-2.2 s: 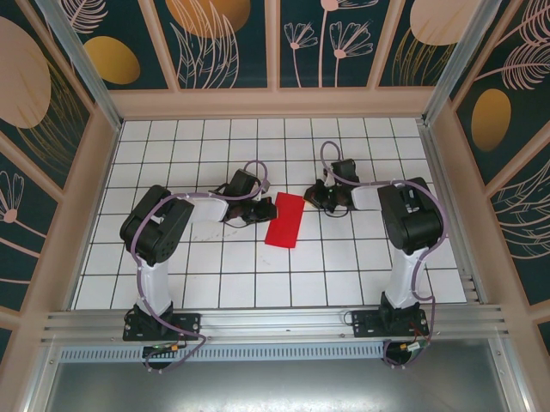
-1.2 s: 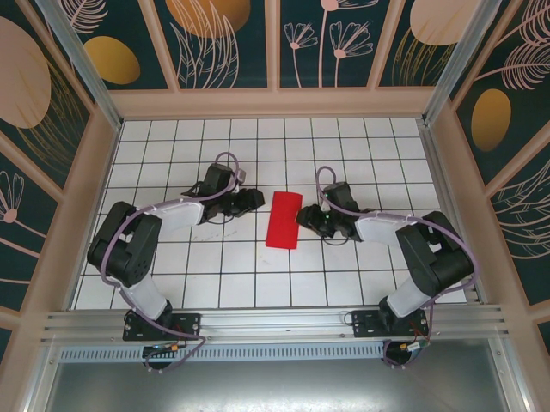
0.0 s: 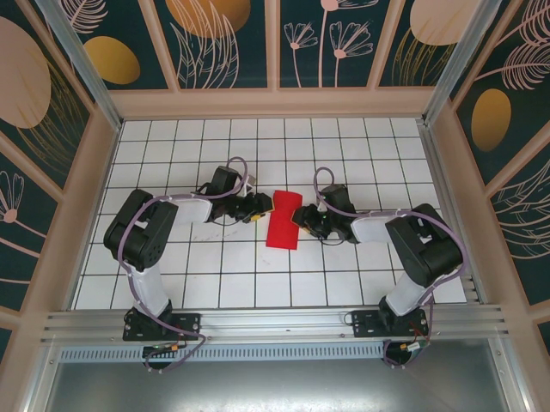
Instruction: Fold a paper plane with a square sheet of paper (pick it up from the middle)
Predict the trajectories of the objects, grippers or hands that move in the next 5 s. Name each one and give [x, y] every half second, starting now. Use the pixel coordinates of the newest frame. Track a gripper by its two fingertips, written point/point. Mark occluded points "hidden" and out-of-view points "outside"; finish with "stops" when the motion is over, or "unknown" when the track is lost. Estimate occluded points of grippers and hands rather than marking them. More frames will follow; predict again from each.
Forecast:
robot's left gripper: [264, 214]/[273, 208] [268, 215]/[277, 210] [276, 215]/[281, 211] [278, 214]/[280, 213] [278, 213]/[279, 213] [278, 213]/[278, 213] [278, 214]/[278, 214] [278, 214]/[278, 214] [280, 212]/[280, 212] [279, 214]/[279, 214] [275, 214]/[280, 211]
robot's right gripper: [293, 219]/[300, 224] [293, 220]/[300, 225] [293, 220]/[300, 225] [295, 215]/[303, 221] [323, 200]/[332, 205] [314, 210]/[326, 213] [295, 233]/[311, 229] [296, 234]/[312, 227] [267, 245]/[282, 232] [264, 246]/[278, 233] [276, 237]/[277, 236]

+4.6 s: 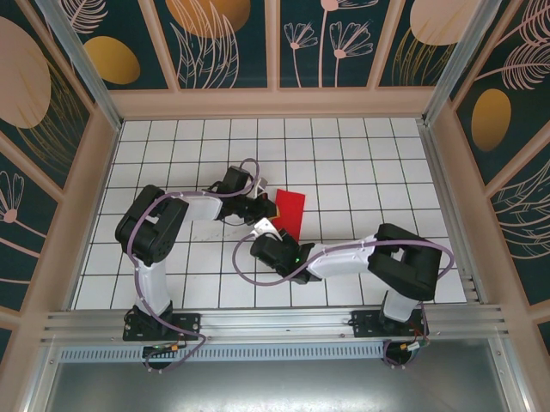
robot's left gripper: [278, 215]/[279, 215] [268, 206]/[279, 200] [265, 216]/[271, 213] [279, 232]/[282, 231] [280, 239]/[281, 238] [274, 237]/[276, 237] [268, 233]/[271, 233] stops
robot's right gripper: [267, 243]/[278, 234] [281, 235]/[281, 234] [296, 223]/[296, 223] [299, 228]/[299, 228] [297, 229]/[297, 229] [293, 225]/[293, 225] stops

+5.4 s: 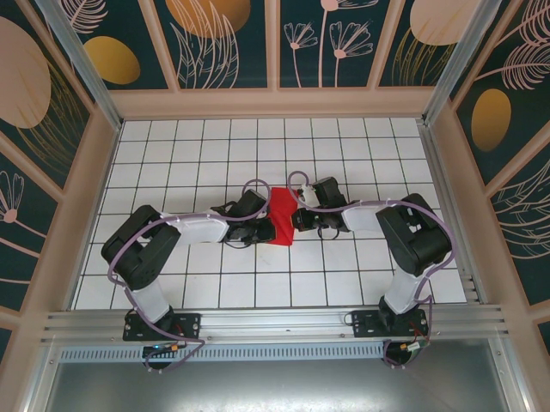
robot's left gripper: [269, 236]/[273, 235] [269, 203]/[272, 202] [281, 208]/[283, 206] [280, 214]/[283, 213] [277, 218]/[279, 217] stops
robot's right gripper: [293, 221]/[293, 221] [293, 221]/[293, 221] [292, 221]/[293, 221] [292, 221]/[293, 221] [291, 221]/[293, 220] [292, 210]/[295, 210] [282, 229]/[282, 229] [282, 230]/[283, 230] [286, 234]/[287, 234] [282, 230]/[283, 231] [284, 238]/[285, 238]

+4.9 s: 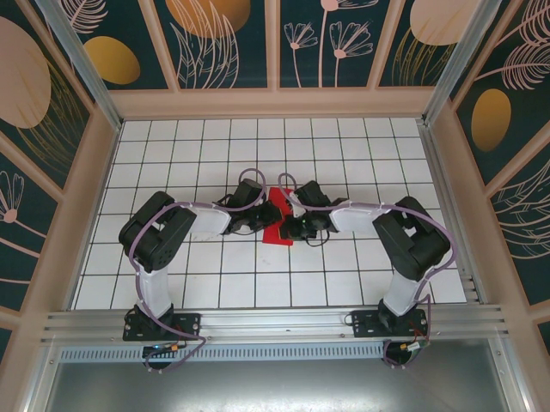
robot's left gripper: [278, 219]/[281, 218] [279, 219]/[281, 218] [280, 219]/[281, 218] [280, 219]/[281, 218] [280, 219]/[281, 218] [279, 218]/[285, 215] [290, 220]/[294, 219] [285, 222]/[288, 221] [278, 216]/[282, 214] [276, 214]/[280, 213] [268, 208]/[273, 207]
robot's right gripper: [281, 236]/[282, 236] [286, 238]/[287, 238] [293, 242]/[294, 242] [293, 237]/[295, 238] stops

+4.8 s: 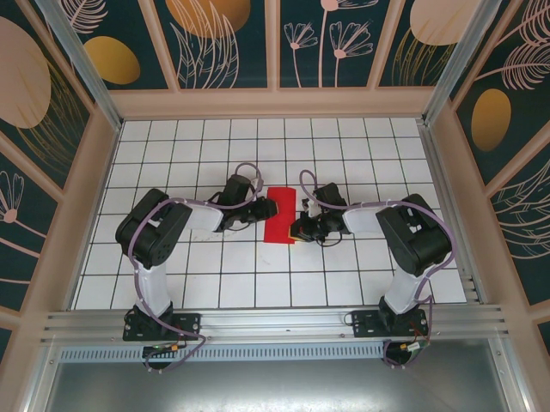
robot's left gripper: [271, 211]/[276, 209] [262, 202]/[268, 200] [279, 216]/[282, 215] [277, 217]/[280, 216] [276, 216]/[279, 215] [276, 216]/[276, 215] [276, 215]/[277, 215] [274, 210]/[279, 208] [284, 215]/[288, 214] [285, 214]/[289, 213] [281, 219]/[284, 218]
robot's right gripper: [291, 236]/[291, 236] [291, 236]/[291, 236] [290, 236]/[291, 236] [292, 230]/[292, 230] [280, 229]/[281, 229] [284, 233]/[285, 233] [291, 239]/[291, 239] [294, 236]/[295, 236] [291, 235]/[292, 235] stops

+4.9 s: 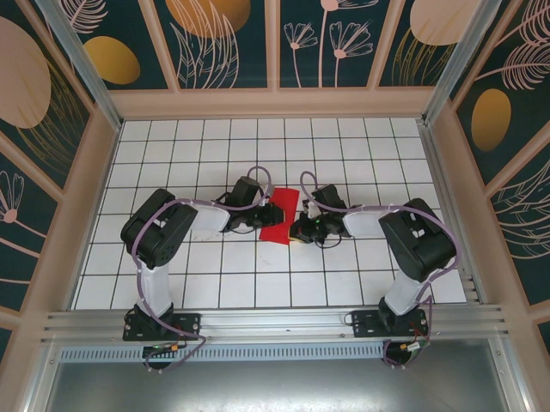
red folded paper: [279, 215] [279, 215] [279, 215] [279, 215] [279, 215] [279, 215] [279, 215] [279, 214] [279, 212] [278, 209] [308, 203]
robot's left gripper: [281, 219]/[284, 218] [281, 218]/[284, 218] [281, 218]/[283, 218] [281, 218]/[283, 218] [281, 218]/[283, 218] [280, 216]/[285, 215] [277, 214]/[281, 213] [277, 212]/[280, 212] [276, 213]/[280, 212] [251, 191]/[256, 189] [195, 190]/[205, 184]
robot's right gripper: [289, 236]/[290, 236] [285, 241]/[285, 241] [288, 235]/[288, 235] [287, 241]/[287, 241] [291, 245]/[292, 245] [293, 223]/[300, 227] [290, 220]/[296, 224] [288, 218]/[294, 222] [286, 216]/[290, 220] [288, 211]/[289, 212] [321, 182]/[322, 182]

